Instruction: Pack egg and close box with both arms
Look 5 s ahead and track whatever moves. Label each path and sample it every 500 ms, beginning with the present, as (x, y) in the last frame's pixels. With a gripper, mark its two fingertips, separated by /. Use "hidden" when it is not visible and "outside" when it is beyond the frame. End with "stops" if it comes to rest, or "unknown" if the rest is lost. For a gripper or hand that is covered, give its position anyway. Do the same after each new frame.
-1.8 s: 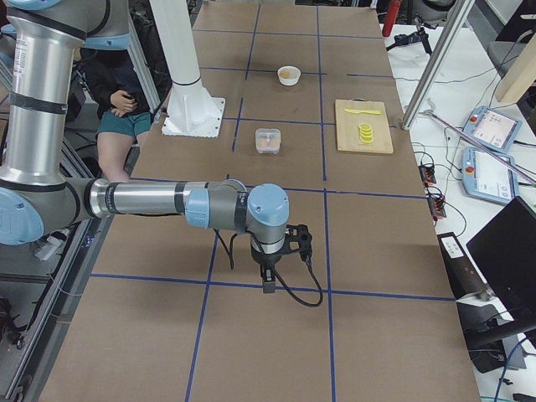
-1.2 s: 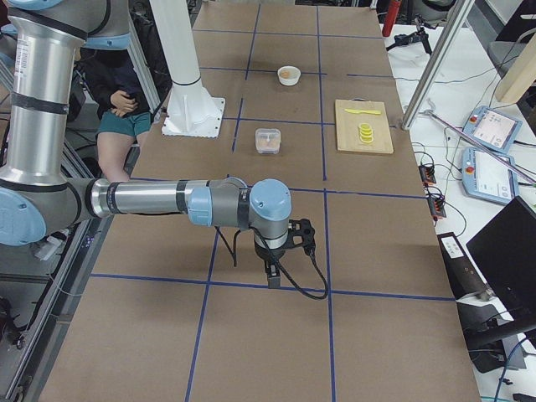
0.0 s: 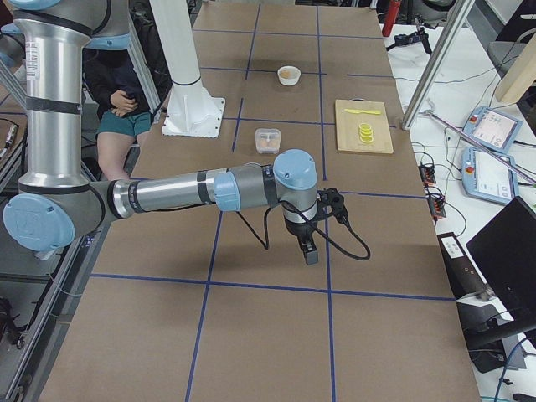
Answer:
robot's left gripper: outside (324, 7)/(316, 13) (313, 32)/(309, 37) (301, 50)/(300, 56) (291, 66)/(292, 72) (288, 69)/(290, 76) (287, 71)/(289, 78) (286, 73)/(287, 79) (284, 75)/(285, 81) stops

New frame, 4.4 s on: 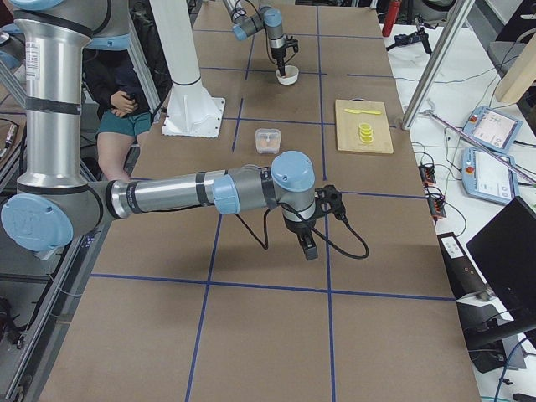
brown egg: (284, 75) (285, 75) (287, 75) (288, 75) (298, 69) (300, 76) (292, 85) (277, 98) (270, 111) (267, 124) (266, 129)
robot's left gripper: (282, 77)/(283, 84) (282, 78)/(283, 84) (283, 79)/(283, 84) (290, 72)/(289, 77) (299, 71)/(298, 75) (305, 78)/(300, 81) (295, 87)/(287, 88) (278, 105)/(269, 107) (271, 120)/(261, 121) (271, 130)/(261, 132) (270, 133)/(260, 135)

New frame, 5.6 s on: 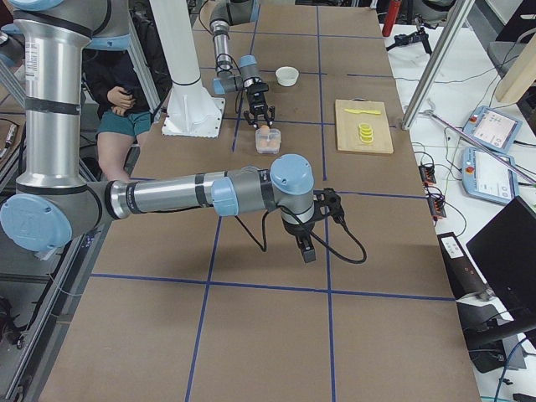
robot's left gripper: (270, 133)/(259, 135) (270, 132)/(257, 134) (273, 125)/(254, 127) (276, 119)/(262, 118) (299, 98)/(289, 102) (326, 56)/(319, 65) (333, 30)/(329, 40) (326, 22)/(323, 31) outside/(320, 7) outside outside
robot's right gripper: (298, 230)/(308, 258) (298, 230)/(308, 258) (298, 230)/(308, 258) (298, 230)/(308, 258) (298, 230)/(308, 257) (299, 229)/(308, 257) (300, 229)/(308, 257) (300, 229)/(309, 256) (300, 228)/(309, 256) (302, 222)/(310, 250) (300, 193)/(306, 218)

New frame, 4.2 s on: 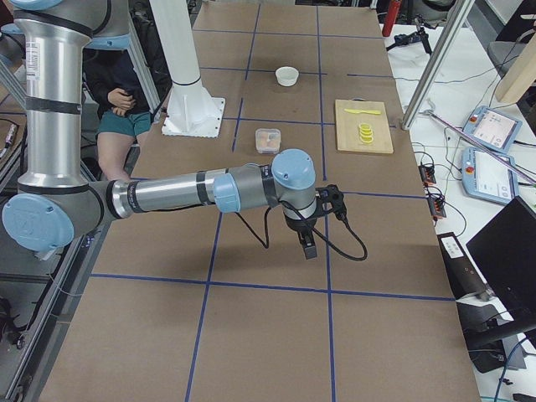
robot's right gripper: (301, 227)/(310, 254) (303, 211)/(310, 237) (295, 179)/(299, 203) (284, 158)/(286, 179) (276, 140)/(276, 159) (272, 130)/(272, 148) (273, 128)/(273, 146) (281, 135)/(280, 153) (289, 154)/(291, 173) (294, 202)/(301, 223) (286, 236)/(296, 261)

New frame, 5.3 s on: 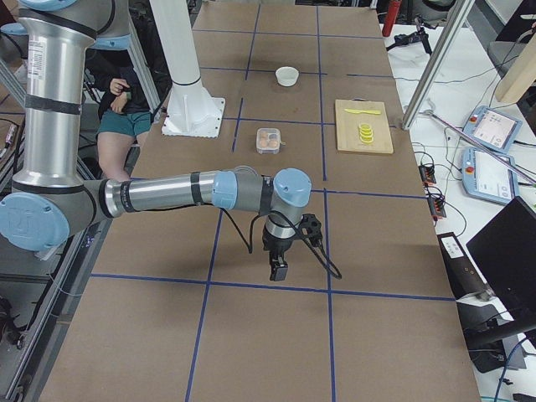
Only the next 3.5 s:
robot's right gripper: (269, 251)/(275, 278) (260, 264)/(262, 294) (261, 266)/(263, 296) (266, 269)/(271, 298) stops

